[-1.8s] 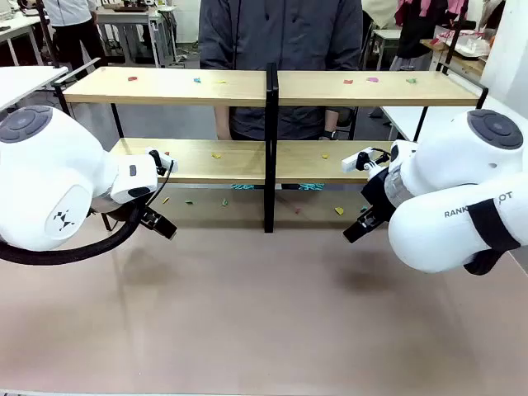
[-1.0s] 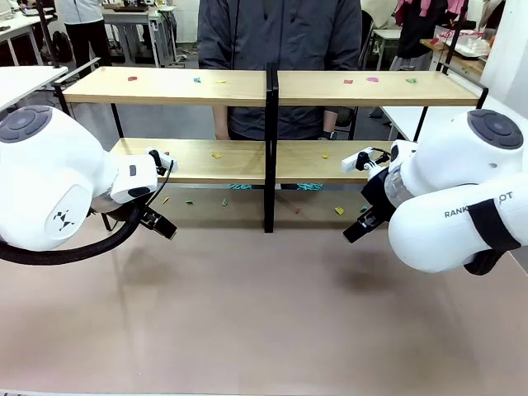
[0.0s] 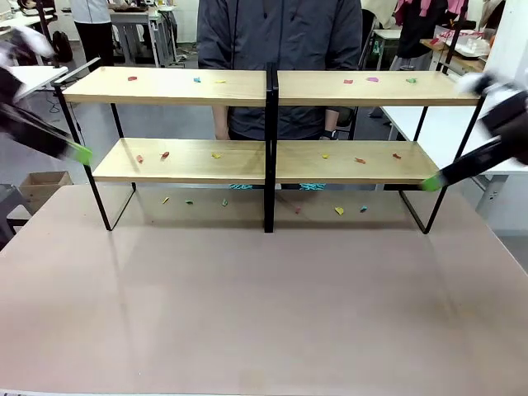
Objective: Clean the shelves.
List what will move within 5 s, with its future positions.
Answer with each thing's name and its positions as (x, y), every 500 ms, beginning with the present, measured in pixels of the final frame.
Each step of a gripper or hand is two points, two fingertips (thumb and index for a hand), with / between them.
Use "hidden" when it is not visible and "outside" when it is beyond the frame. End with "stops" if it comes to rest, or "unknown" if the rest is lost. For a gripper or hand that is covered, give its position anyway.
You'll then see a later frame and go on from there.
teal microfiber duster: (242, 180) (244, 179) (246, 177) (280, 76) hidden hidden hidden (197, 4) (195, 11) (193, 17) (193, 20)
hand on the left: (233, 158)/(229, 168) (233, 154)/(229, 164) (233, 150)/(229, 160) (254, 64)/(260, 79) outside outside outside (230, 4)/(231, 13) (230, 6)/(231, 17) (231, 8)/(231, 21) (232, 8)/(232, 22)
robot's left gripper: (89, 162)/(69, 143) outside outside outside outside outside outside outside outside outside outside/(117, 57)
robot's right gripper: (455, 174)/(428, 184) outside outside outside outside outside outside outside stops

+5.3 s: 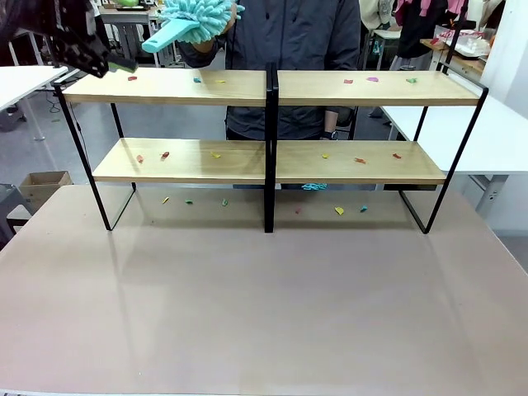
teal microfiber duster: (195, 20) (197, 21) (200, 23) (187, 21) (163, 18) (148, 17) hidden hidden hidden hidden hidden
teal microfiber duster: (314, 180) (315, 180) (316, 180) hidden hidden hidden hidden hidden (294, 126) (300, 99) (306, 71)
hand on the left: (233, 8)/(233, 22) (235, 9)/(234, 23) (237, 10)/(235, 24) (248, 48)/(244, 62) (264, 112)/(259, 124) (264, 159)/(259, 171) (242, 176)/(239, 188) (240, 161)/(236, 169) (260, 110)/(257, 118) (281, 76)/(277, 85) (301, 43)/(296, 51)
hand on the right: (319, 160)/(323, 170) (320, 160)/(323, 170) (321, 161)/(324, 171) (324, 160)/(327, 170) (329, 160)/(332, 170) (331, 167)/(335, 177) (333, 180)/(337, 189) (336, 176)/(341, 185) (332, 161)/(337, 172) (338, 161)/(342, 171) (344, 161)/(347, 171)
robot's left gripper: (135, 9)/(137, 68) (161, 26)/(156, 77) (186, 49)/(185, 59) (186, 49)/(185, 52) (185, 41)/(184, 47) (18, 21)/(22, 29) outside outside outside stops

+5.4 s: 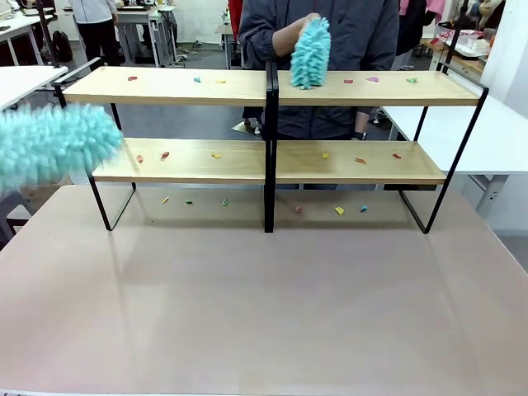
teal microfiber duster: (29, 150) (47, 222) (91, 208) (140, 185) (159, 184) (182, 179) (191, 175) (160, 178) (100, 175) (88, 170) (78, 177)
teal microfiber duster: (311, 49) (356, 50) (390, 51) (419, 52) (422, 47) (412, 45) (396, 46) hidden hidden hidden (262, 147)
red paper scrap: (348, 82) (364, 82) hidden hidden hidden (433, 229) stops
green paper scrap: (412, 81) (412, 81) hidden hidden hidden (378, 201) stops
orange paper scrap: (139, 158) (139, 158) (139, 158) hidden hidden (139, 158) hidden (139, 158) hidden (86, 220) (86, 220)
red paper scrap: (165, 155) (165, 155) hidden hidden hidden (165, 155) (165, 155) hidden hidden (124, 212) (124, 212)
yellow paper scrap: (216, 155) (216, 155) hidden hidden hidden hidden hidden hidden hidden (84, 211) (84, 211)
hand on the left: (318, 16)/(312, 25) (345, 19)/(343, 32) (370, 24)/(368, 37) (392, 28)/(388, 41) (388, 29)/(386, 42) (370, 38)/(371, 49) (314, 88)/(315, 98) (246, 169)/(242, 179) (235, 180)/(230, 189) (239, 166)/(234, 174) (250, 133)/(243, 140)
hand on the right: (348, 161)/(351, 171) (349, 161)/(353, 170) (350, 160)/(353, 170) (351, 159)/(354, 169) (351, 160)/(354, 170) (351, 162)/(354, 171) (347, 167)/(350, 177) (339, 178)/(341, 187) (335, 181)/(339, 189) (334, 176)/(338, 185) (337, 164)/(340, 174)
robot's left gripper: outside outside outside (108, 209)/(106, 214) (104, 216)/(103, 220) (166, 207)/(162, 209) (190, 215)/(186, 217) (156, 212)/(151, 213) (73, 217)/(66, 218) (93, 199)/(87, 200) (75, 210)/(70, 212)

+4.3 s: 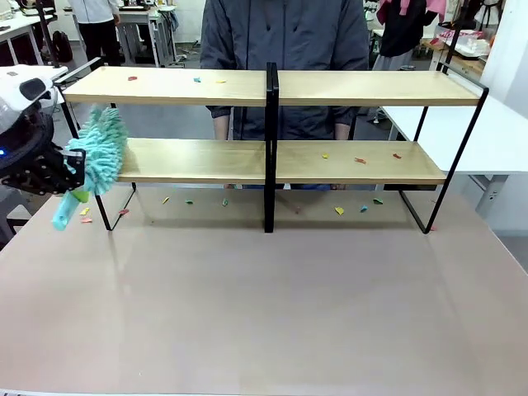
teal microfiber duster: (92, 167) (82, 174) (45, 158) hidden hidden hidden (45, 49) (155, 217) (218, 295) (262, 257) (299, 216)
teal microfiber duster: hidden hidden (270, 127) (281, 159) (303, 179) (345, 181) (372, 180) (381, 177) (370, 171) (325, 169) hidden
green paper scrap: (378, 201) (378, 201) (378, 201) (378, 201) (378, 201) (378, 201) hidden (420, 201) stops
red paper scrap: (298, 210) (298, 210) (298, 210) (298, 210) hidden hidden hidden (435, 201) stops
yellow paper scrap: (339, 210) (339, 210) (339, 210) (339, 210) (339, 210) (367, 212) (395, 212) (412, 207) (418, 205) stops
blue paper scrap: (364, 209) (364, 209) (364, 209) (364, 209) (364, 209) (368, 209) hidden (450, 205) stops
hand on the left: (234, 180)/(230, 188) (246, 146)/(239, 154) (257, 97)/(251, 106) (287, 123)/(278, 127) (313, 138)/(304, 144) (341, 139)/(334, 146) (365, 137)/(358, 145) (365, 136)/(358, 144) (350, 135)/(342, 141) (311, 139)/(303, 145) outside
hand on the right: (333, 181)/(337, 189) (336, 169)/(339, 178) (346, 161)/(350, 171) (357, 157)/(361, 167) (360, 154)/(363, 164) (360, 153)/(363, 163) (361, 152)/(364, 162) (360, 152)/(364, 162) (359, 153)/(362, 163) (356, 156)/(359, 166) (349, 162)/(352, 172)
robot's left gripper: (83, 202)/(77, 203) (96, 204)/(91, 205) outside outside outside outside outside outside (151, 312)/(151, 311) (186, 308)/(184, 307) (290, 241)/(284, 241)

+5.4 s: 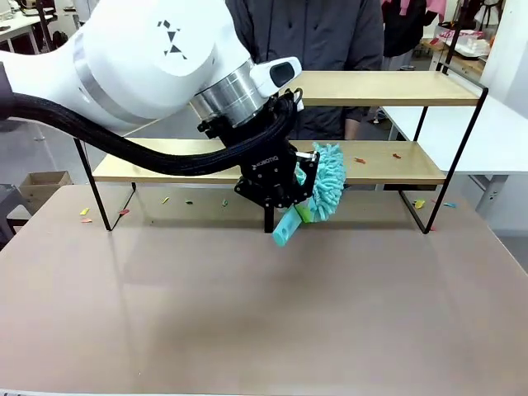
teal microfiber duster: (314, 192) (306, 181) (295, 177) (306, 176) (329, 175) (358, 174) (405, 170) (451, 161) (444, 155) (408, 168) (283, 177)
teal microfiber duster: hidden hidden hidden hidden (265, 24) (225, 40) hidden hidden hidden (204, 65) hidden
yellow paper scrap: hidden hidden (325, 156) hidden hidden hidden hidden hidden hidden hidden (419, 162)
orange paper scrap: (361, 161) (361, 161) (361, 161) (361, 161) (361, 161) hidden hidden hidden hidden hidden (429, 167)
red paper scrap: (397, 156) (397, 156) (397, 156) (397, 156) (397, 156) (397, 156) hidden hidden (415, 206) stops
hand on the left: outside outside outside outside outside (227, 11)/(215, 24) (195, 10)/(183, 15) (160, 6)/(154, 16) (159, 5)/(154, 16) (167, 10)/(165, 23) (233, 163)/(229, 173)
robot's left gripper: (306, 220)/(299, 221) (301, 207)/(294, 209) (288, 208)/(282, 210) (301, 196)/(295, 198) (326, 201)/(320, 202) (355, 201)/(349, 202) (393, 202)/(386, 203) (465, 188)/(458, 190) (446, 173)/(439, 175) (397, 198)/(390, 200) (244, 205)/(239, 206)

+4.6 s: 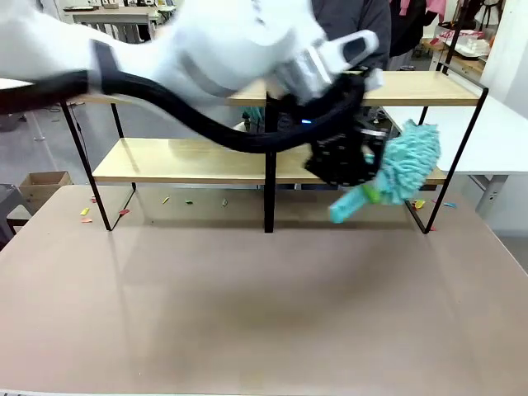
teal microfiber duster: (390, 172) (256, 178) (165, 126) (188, 143) (305, 188) (335, 184) (364, 179) (394, 175) (424, 169) (445, 163) (432, 154)
teal microfiber duster: (248, 111) hidden hidden (250, 177) (243, 136) (211, 147) (178, 158) (146, 169) (196, 159) (238, 155) (246, 175)
yellow paper scrap: hidden (419, 162) (419, 162) (419, 162) (419, 162) hidden hidden hidden hidden (432, 231) (432, 231)
orange paper scrap: hidden (429, 167) (429, 167) (429, 167) (429, 167) (429, 167) (429, 167) (429, 167) (434, 201) (438, 228) (438, 228)
yellow paper scrap: (166, 200) hidden (166, 200) (166, 200) (166, 200) (147, 196) (128, 193) (109, 190) stops
green paper scrap: (189, 202) hidden (189, 202) (189, 202) (189, 202) hidden hidden hidden hidden (116, 193) (116, 193)
green paper scrap: (224, 202) hidden (224, 202) (224, 202) (224, 202) hidden hidden hidden hidden (108, 196) (108, 196)
hand on the left: outside (233, 163)/(229, 173) (242, 181)/(235, 188) outside outside outside outside (177, 132)/(167, 134) (208, 131)/(198, 135) (234, 136)/(225, 142) (240, 161)/(234, 169)
hand on the right: outside outside (342, 181)/(346, 189) (342, 180)/(343, 189) (335, 161)/(338, 171) outside outside outside outside (346, 166)/(349, 176) (343, 180)/(344, 188)
robot's left gripper: (374, 199)/(367, 200) (202, 215)/(198, 216) (111, 170)/(110, 173) (139, 185)/(138, 188) (270, 219)/(265, 220) (334, 208)/(328, 208) (353, 199)/(346, 200) (387, 203)/(380, 203) (444, 206)/(436, 207) (447, 192)/(439, 193) (421, 177)/(413, 178)

